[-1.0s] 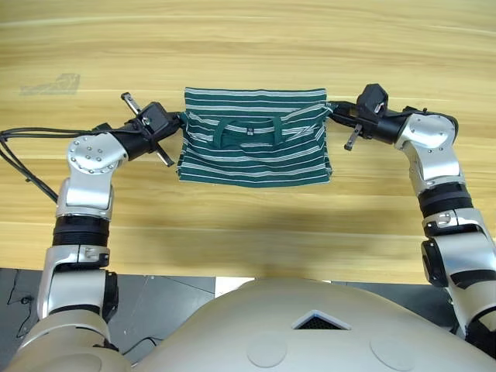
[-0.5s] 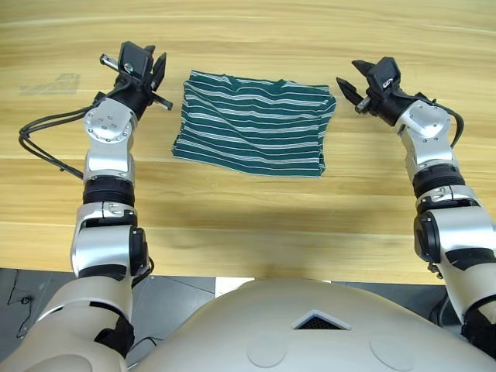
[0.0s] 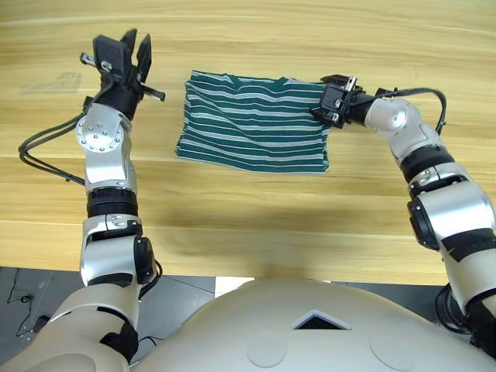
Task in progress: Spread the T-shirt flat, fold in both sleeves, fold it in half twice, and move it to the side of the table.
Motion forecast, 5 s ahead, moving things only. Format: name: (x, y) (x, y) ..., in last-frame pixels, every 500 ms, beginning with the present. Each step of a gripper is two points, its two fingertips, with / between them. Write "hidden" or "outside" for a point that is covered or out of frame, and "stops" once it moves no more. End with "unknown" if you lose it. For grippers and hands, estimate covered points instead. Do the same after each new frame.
green striped T-shirt: (254, 123) (291, 114) (284, 149) (273, 168) (273, 168) (273, 168) (273, 168) (273, 168) (274, 168) (273, 174) (273, 175)
left gripper: (136, 29)/(149, 34) (143, 9)/(158, 16) (172, 17)/(188, 26) (198, 55)/(212, 63) (167, 75)/(180, 88) (197, 155)/(200, 164) (223, 216)/(219, 224) (229, 218)/(225, 225) (230, 214)/(226, 219) (219, 221)/(217, 226) (209, 206)/(209, 210)
right gripper: (321, 78)/(310, 111) (349, 66)/(339, 98) (315, 164)/(329, 194) (280, 193)/(291, 219) (315, 180)/(315, 222) (317, 197)/(320, 229) (317, 213)/(322, 237) (313, 223)/(317, 238) (314, 226)/(316, 234) (326, 215)/(327, 221) (334, 181)/(334, 187)

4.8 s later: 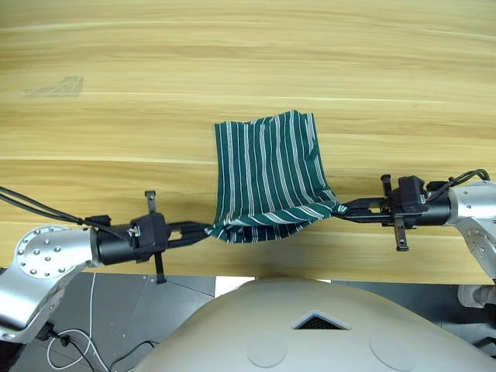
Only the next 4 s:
green striped T-shirt: (271, 179) (277, 168) (273, 153) (276, 153) (276, 153) (349, 141) (422, 130) (452, 126) (454, 126)
left gripper: (212, 227)/(211, 232) (206, 174)/(205, 178) (215, 138)/(215, 143) (201, 113)/(218, 129) (84, 13)/(120, 13) (88, 26)/(124, 25) (93, 38)/(127, 38) (118, 45)/(154, 47) (158, 49)/(195, 54)
right gripper: (335, 207)/(335, 213) (333, 142)/(332, 148) (315, 117)/(314, 123) (334, 90)/(320, 107) (273, 109)/(269, 132) (365, 116)/(356, 133) (458, 123)/(444, 134) (467, 100)/(448, 107) (421, 56)/(395, 60)

